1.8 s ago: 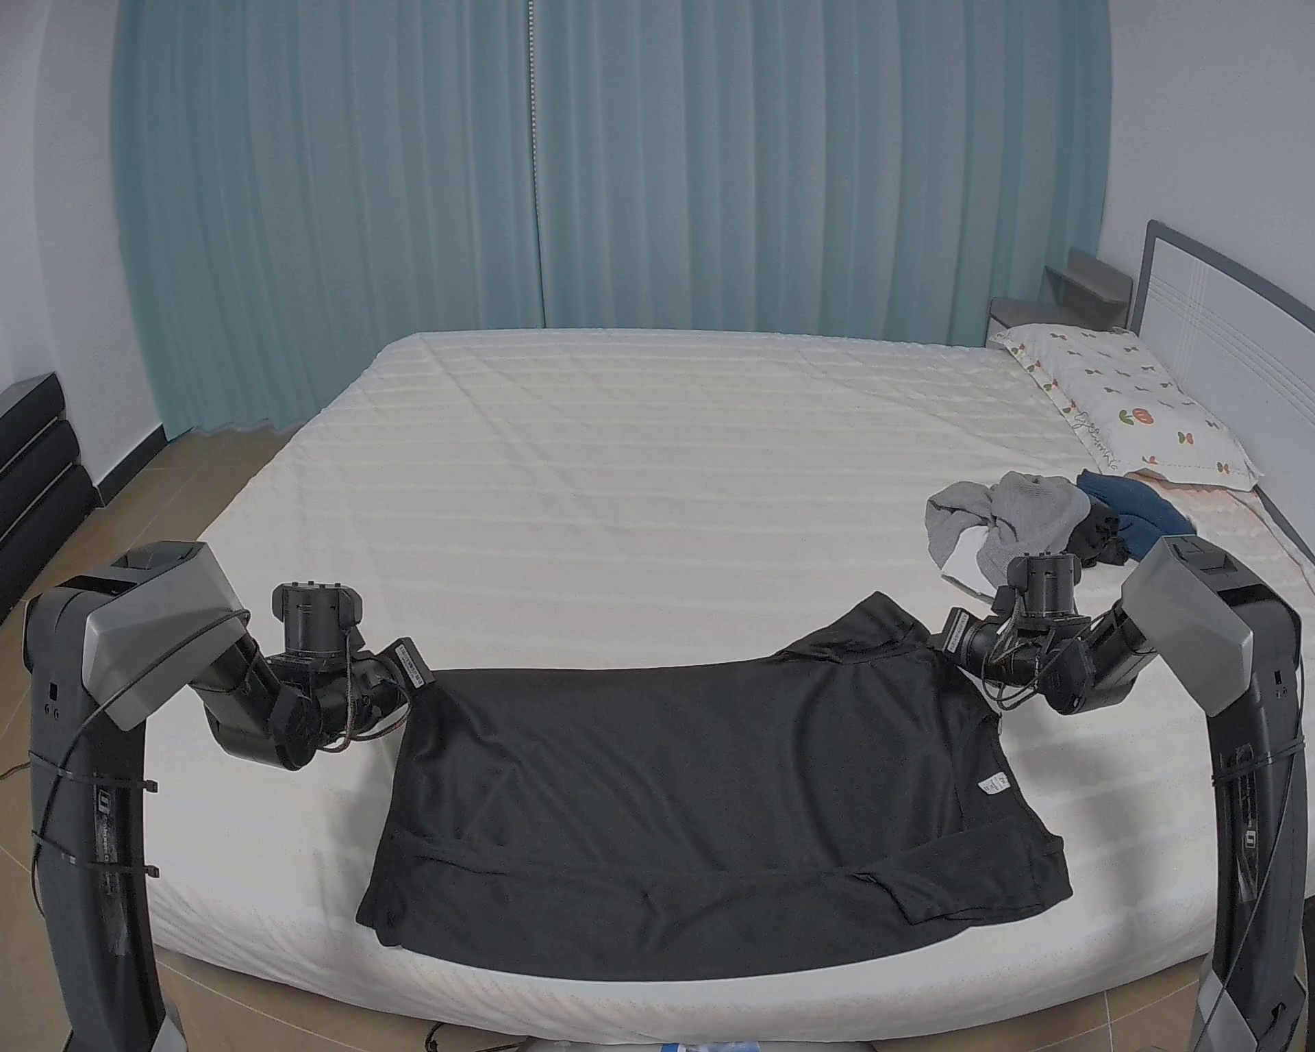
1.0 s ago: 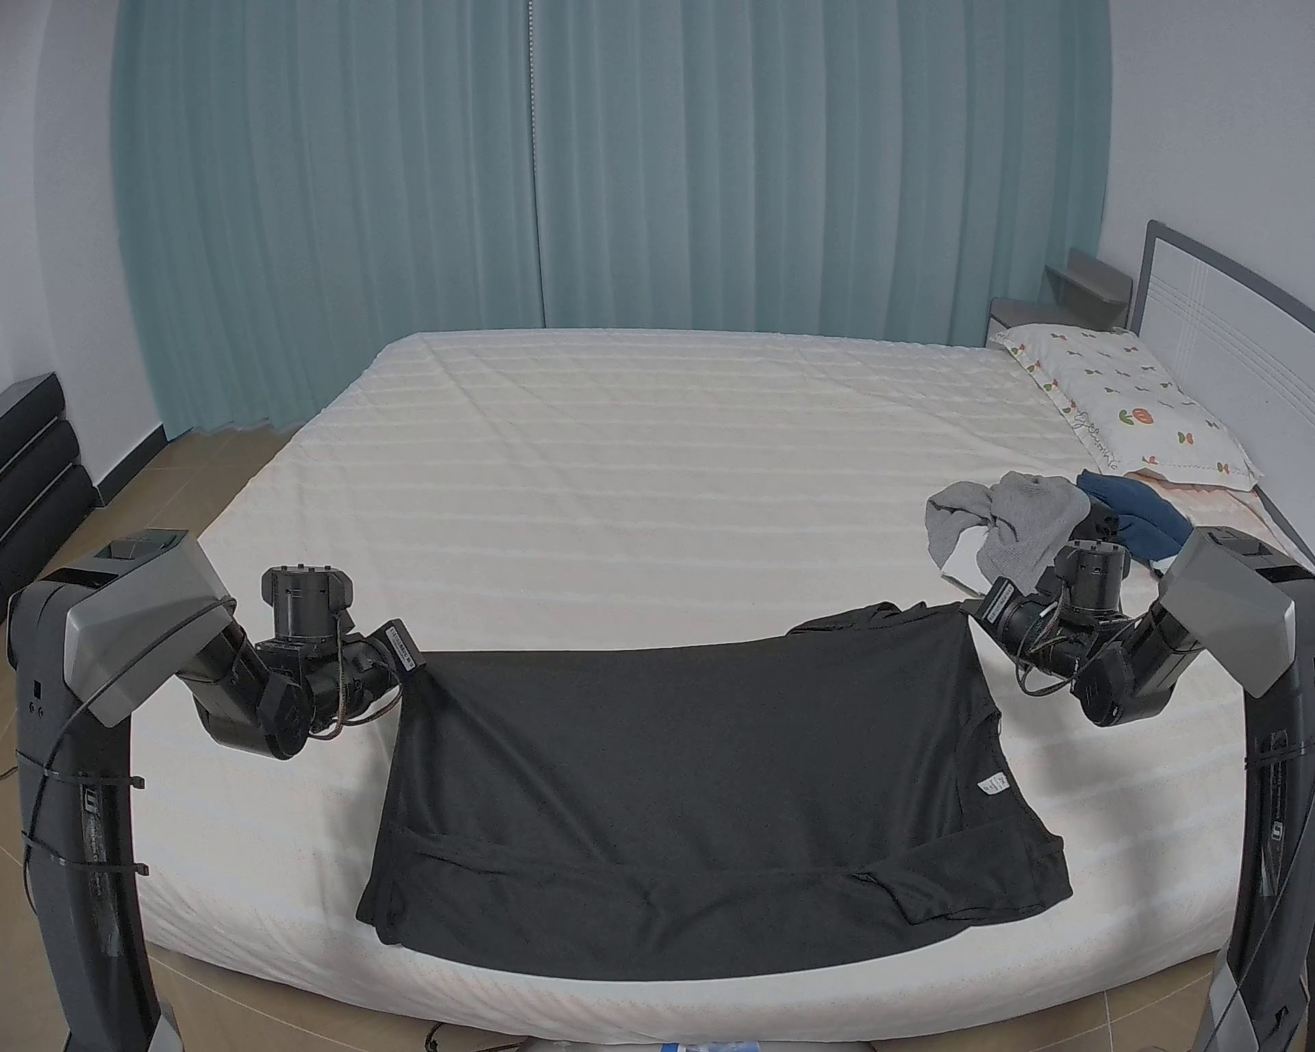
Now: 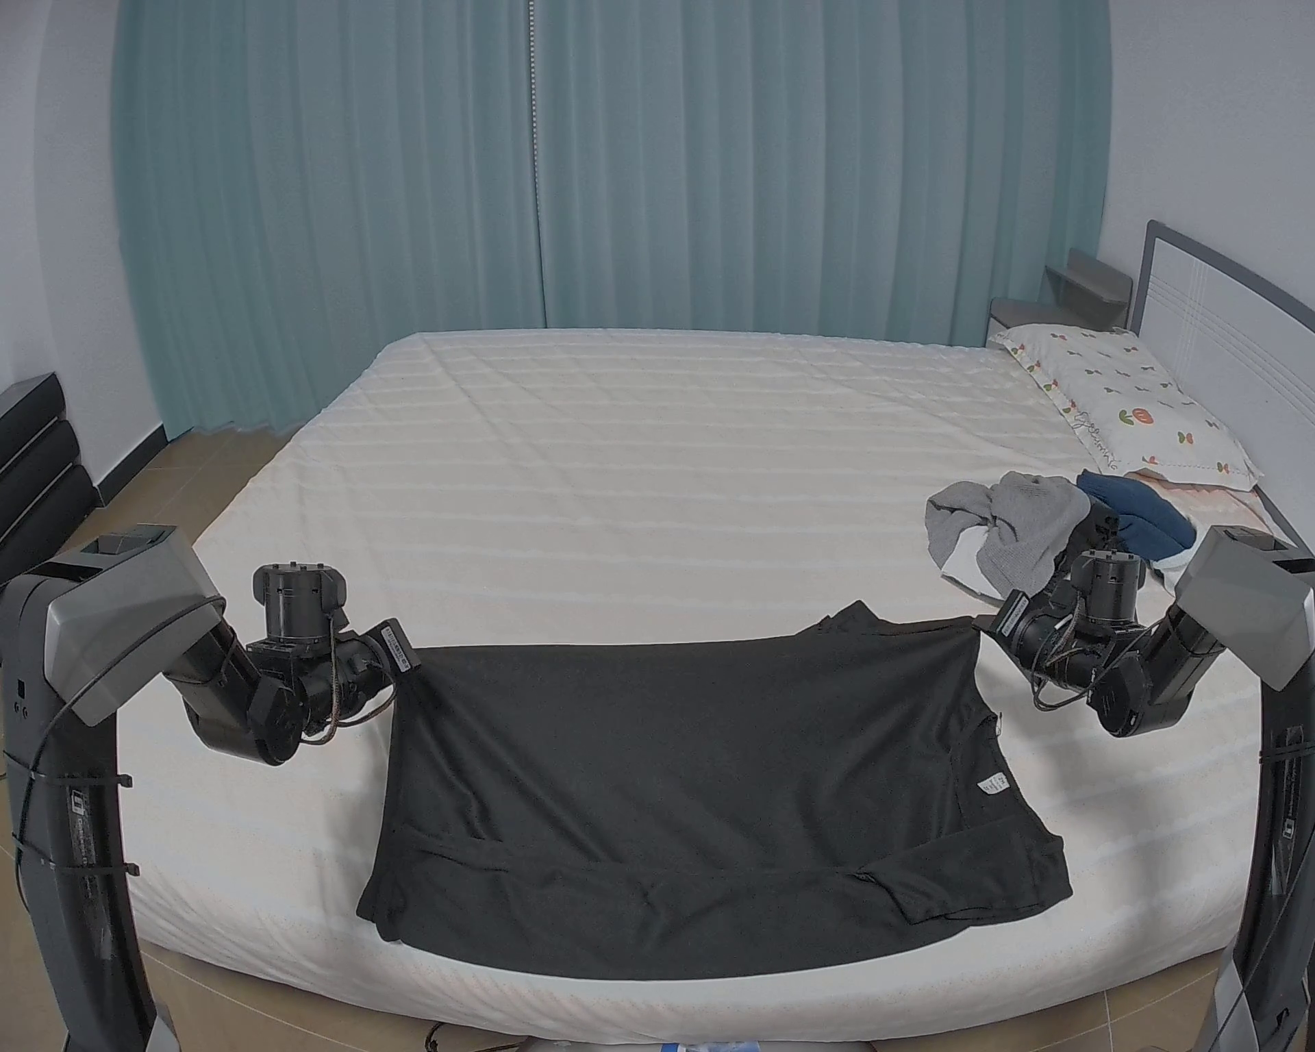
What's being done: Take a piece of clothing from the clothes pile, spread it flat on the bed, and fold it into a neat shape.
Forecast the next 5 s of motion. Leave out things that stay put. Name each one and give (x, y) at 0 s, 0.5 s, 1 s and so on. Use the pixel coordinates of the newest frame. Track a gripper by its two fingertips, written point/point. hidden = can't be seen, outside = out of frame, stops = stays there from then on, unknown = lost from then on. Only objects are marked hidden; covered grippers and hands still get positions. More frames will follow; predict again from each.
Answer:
black T-shirt: (715, 793) (718, 802) (721, 810) (725, 826) (727, 838) stops
robot's left gripper: (401, 653)/(405, 650) (407, 655)/(411, 653) (401, 667)/(405, 666) (395, 707)/(399, 706) (388, 748)/(393, 748) (393, 800)/(398, 801) (360, 812)/(428, 818) (337, 792)/(416, 786) (333, 743)/(406, 720) (374, 731)/(440, 691) (410, 747)/(439, 732)
robot's right gripper: (983, 613)/(985, 616) (982, 623)/(984, 625) (988, 657)/(990, 659) (997, 691)/(999, 693) (1011, 737)/(1014, 739) (1013, 778)/(1016, 779) (996, 780)/(1031, 794) (998, 730)/(1046, 761) (976, 678)/(1011, 734) (971, 690)/(1002, 750) (973, 698)/(1004, 759)

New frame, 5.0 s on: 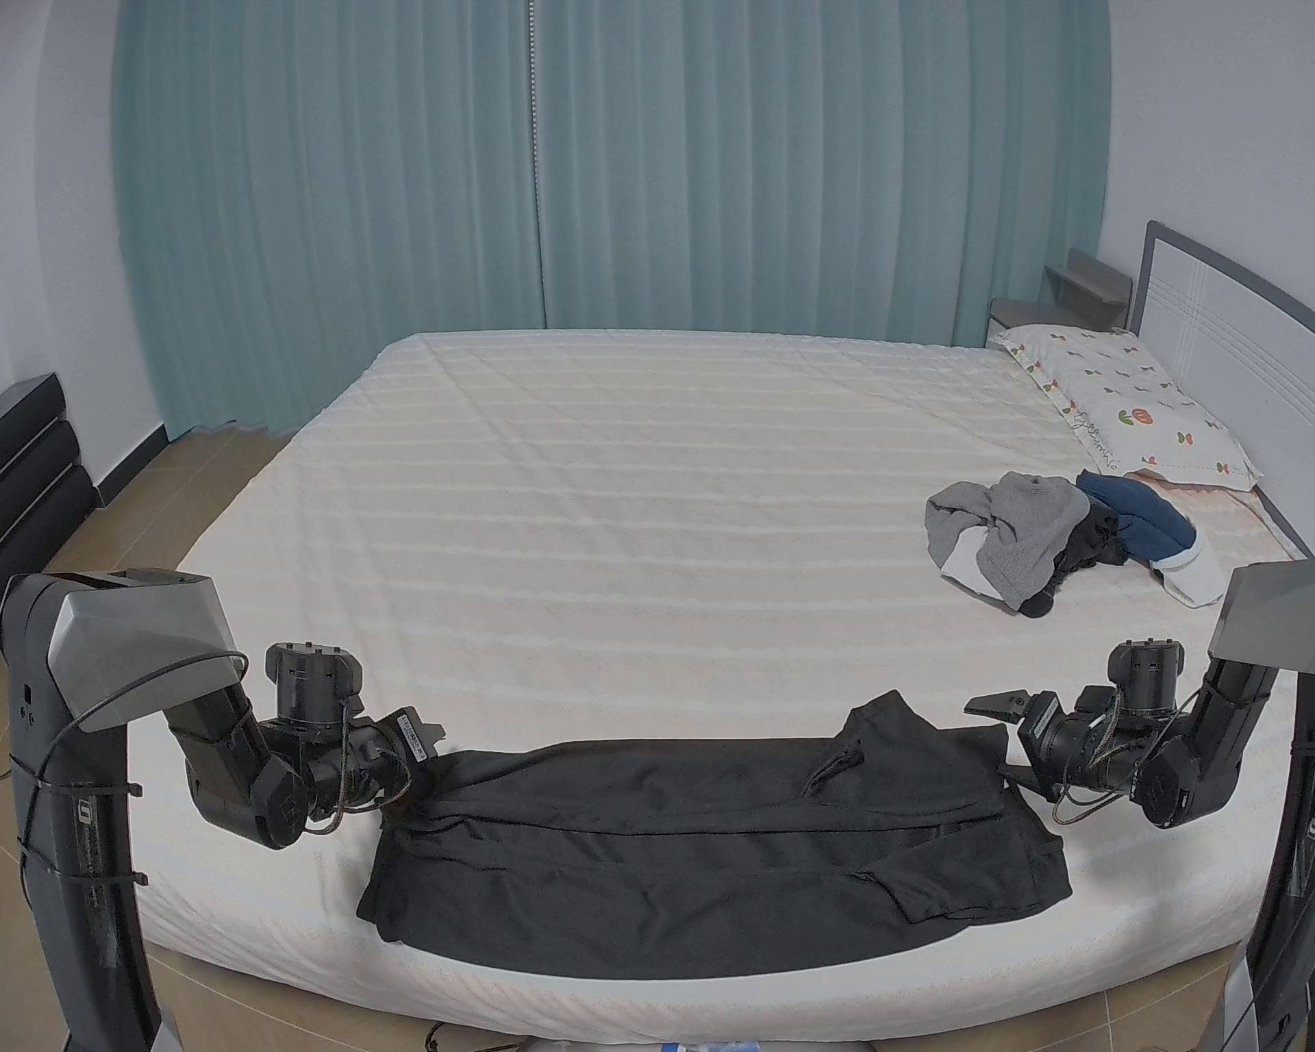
robot's left gripper: (410, 747)/(439, 732) (396, 739)/(400, 737) (397, 730)/(410, 722) (401, 754)/(467, 716) (408, 762)/(442, 747) (394, 742)/(398, 740) (397, 734)/(409, 726) (393, 767)/(460, 732) (411, 769)/(446, 753) (399, 765)/(403, 763) (374, 728)/(378, 725)

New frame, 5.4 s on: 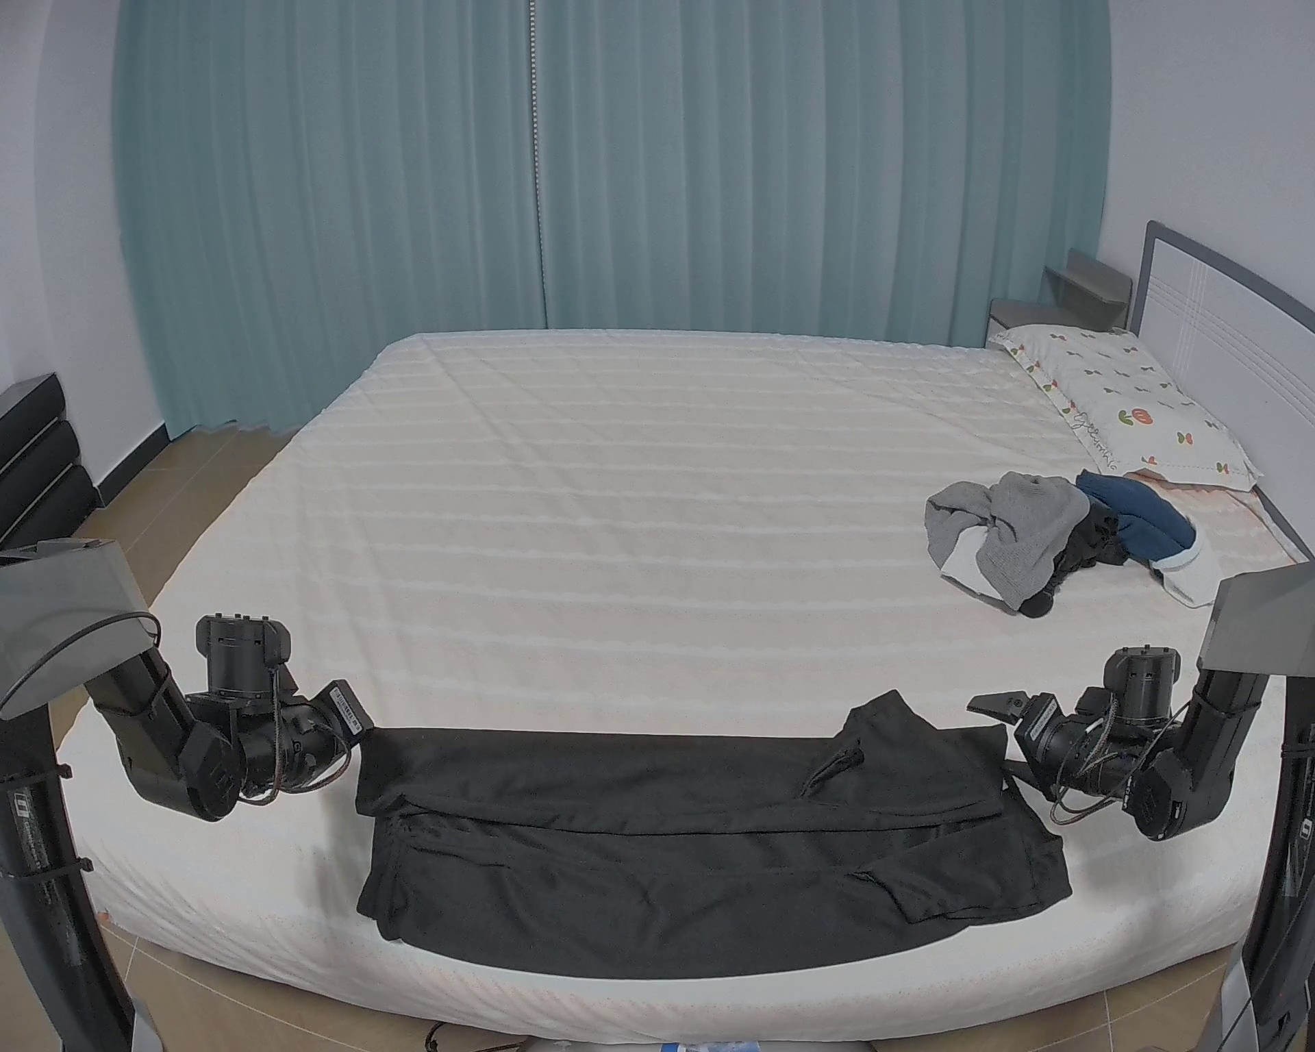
robot's left gripper: (365, 726)/(369, 723) (370, 739)/(373, 737) (370, 747)/(373, 744) (367, 750)/(370, 747) (366, 748)/(369, 745) (335, 766)/(391, 713) (336, 755)/(383, 695) (336, 760)/(383, 700) stops
robot's right gripper: (975, 696)/(1008, 754) (978, 687)/(1012, 745) (979, 691)/(1012, 746) (996, 706)/(998, 709) (1009, 698)/(1010, 701) (1003, 644)/(1035, 704) (926, 693)/(979, 733) (913, 707)/(960, 736) (959, 732)/(962, 734) (985, 759)/(988, 761) (954, 720)/(1006, 751)

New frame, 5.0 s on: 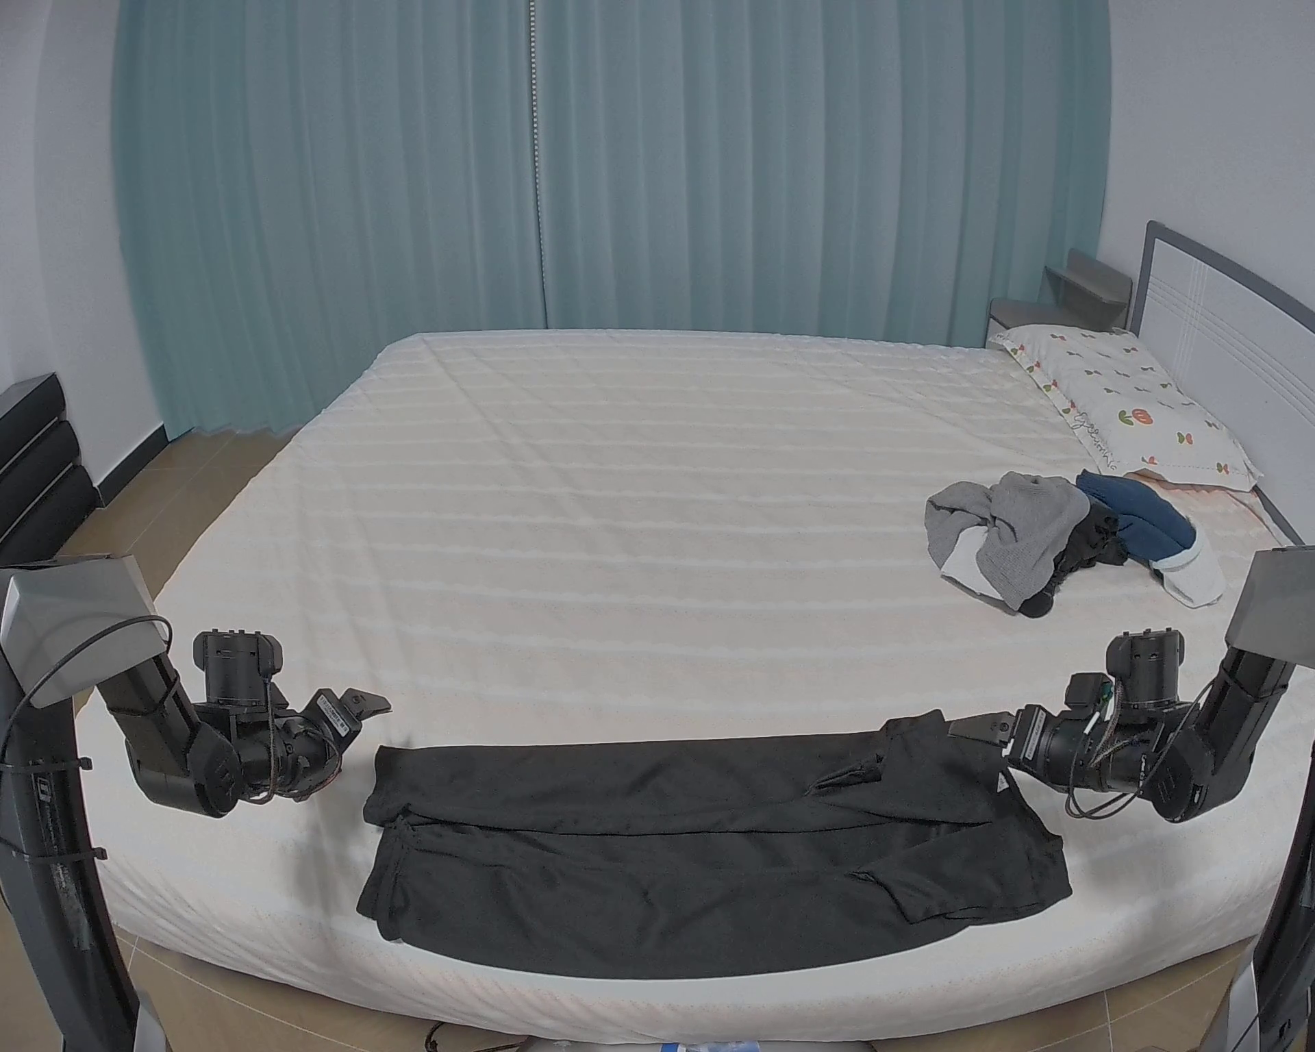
robot's left gripper: (338, 766)/(386, 707) (338, 767)/(386, 709) (339, 768)/(388, 710) (339, 770)/(388, 712) (339, 770)/(388, 713) (332, 768)/(383, 710) (342, 807)/(402, 747) (361, 829)/(422, 768) (373, 793)/(376, 790) (371, 770)/(374, 767) (370, 761)/(373, 757)
robot's right gripper: (954, 720)/(1006, 751) (860, 730)/(928, 757) (822, 747)/(897, 770) (790, 695)/(862, 735) (779, 674)/(846, 724) (803, 664)/(870, 716) (866, 673)/(925, 740) (895, 691)/(950, 758) (900, 716)/(958, 781) (905, 742)/(965, 805) (900, 741)/(956, 806)

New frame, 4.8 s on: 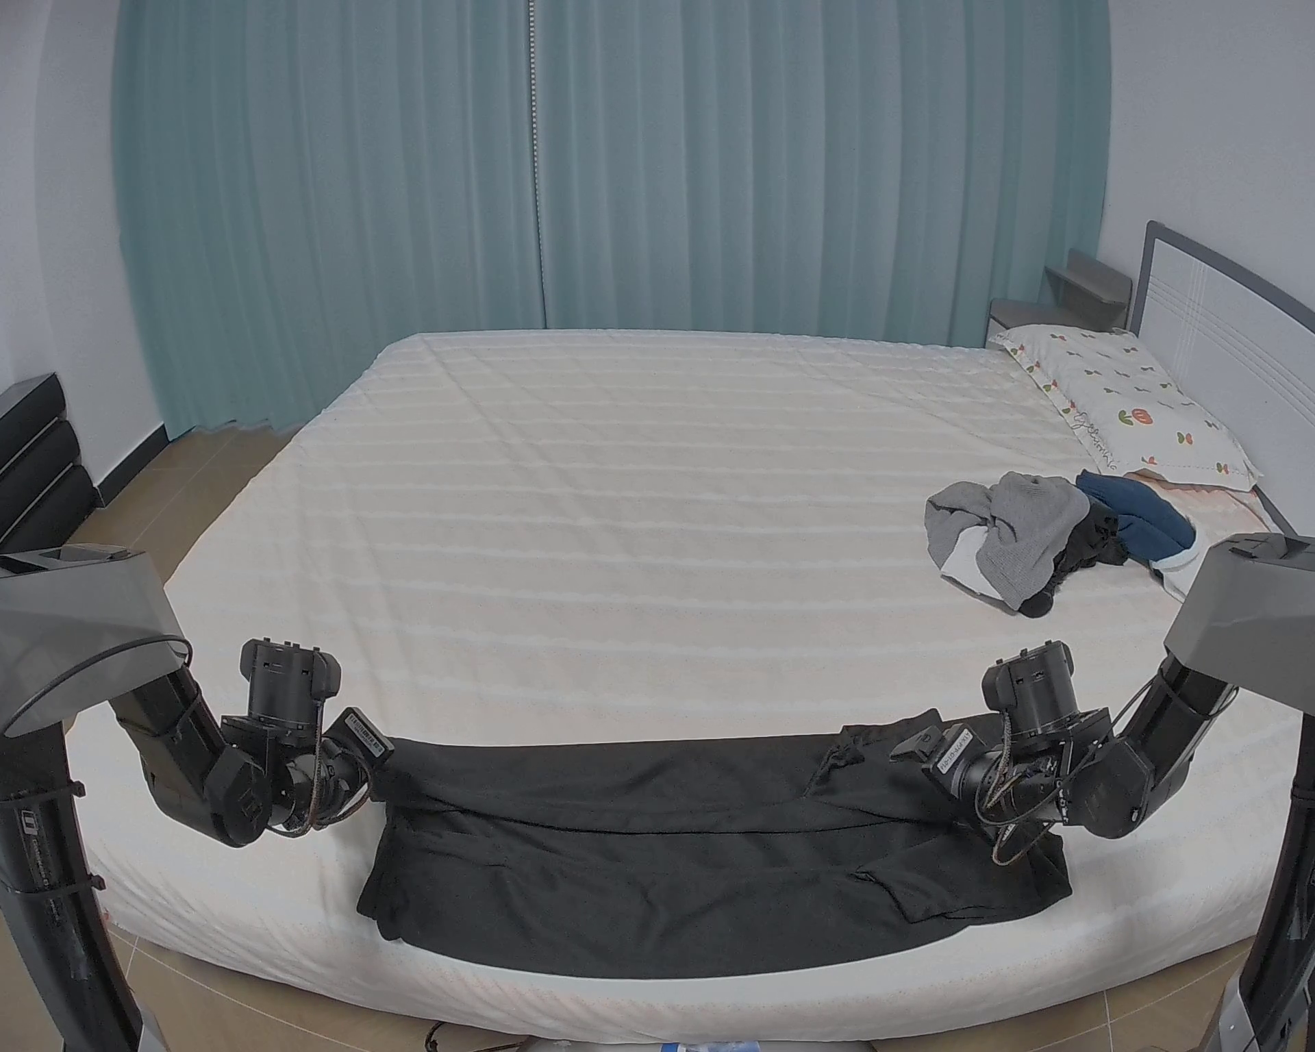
black T-shirt: (717, 842) (717, 842) (716, 840) (713, 821) (709, 797) (708, 790) (705, 785) (708, 806) (716, 837) (720, 850) (721, 851)
robot's left gripper: (370, 763)/(373, 759) (370, 759)/(373, 756) (366, 739)/(370, 736) (360, 692)/(363, 689) (350, 661)/(353, 658) (348, 648)/(351, 644) (331, 639)/(334, 635) (331, 663)/(335, 660) (341, 742)/(345, 740) (351, 811)/(357, 808) (317, 833)/(392, 795)
robot's right gripper: (899, 745)/(957, 809) (916, 758)/(950, 797) (950, 751)/(953, 754) (948, 637)/(951, 640) (963, 606)/(966, 610) (972, 612)/(975, 616) (960, 598)/(962, 602) (961, 631)/(964, 635) (968, 732)/(971, 734) (953, 791)/(957, 792) (935, 763)/(1002, 793)

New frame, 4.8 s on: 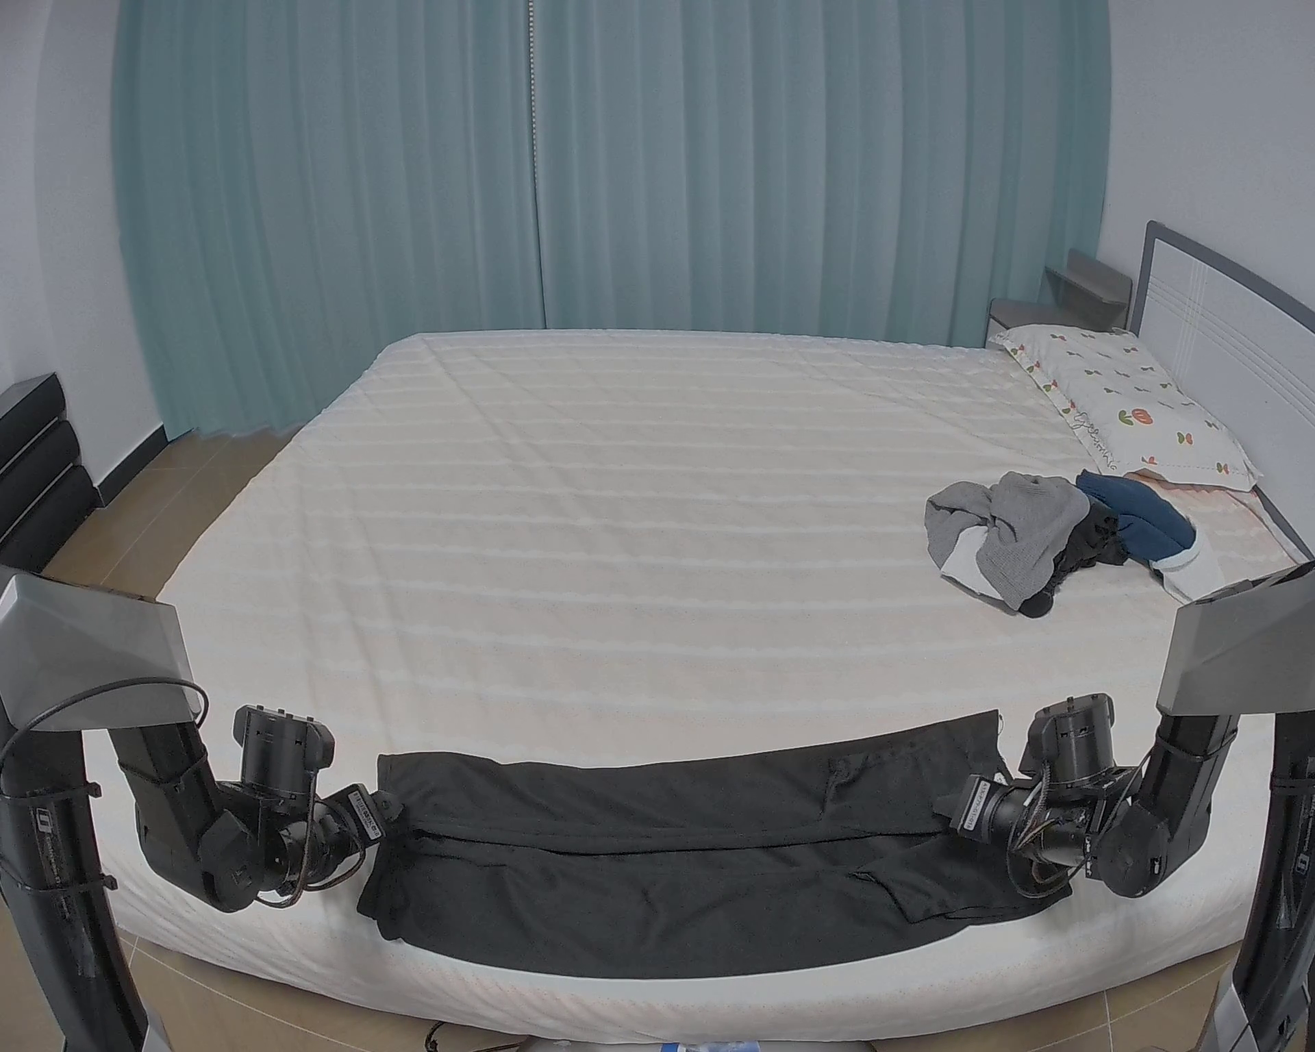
black T-shirt: (721, 851) (721, 851) (721, 851) (721, 851) (721, 851) (721, 851) (721, 851) (721, 851) (728, 819) (740, 810) (740, 810)
robot's left gripper: (325, 840)/(394, 806) (319, 777)/(390, 731) (351, 767)/(414, 719) (372, 748)/(375, 745) (371, 752)/(374, 748) (370, 751)/(374, 747) (344, 792)/(403, 735) (341, 818)/(403, 765) (344, 844)/(408, 791) (373, 874)/(441, 824) (398, 852)/(427, 834)
robot's right gripper: (943, 795)/(971, 805) (961, 711)/(1019, 754) (958, 678)/(1004, 731) (967, 685)/(1007, 743) (988, 711)/(990, 714) (998, 705)/(1003, 711) (994, 678)/(1026, 741) (991, 690)/(1022, 754) stops

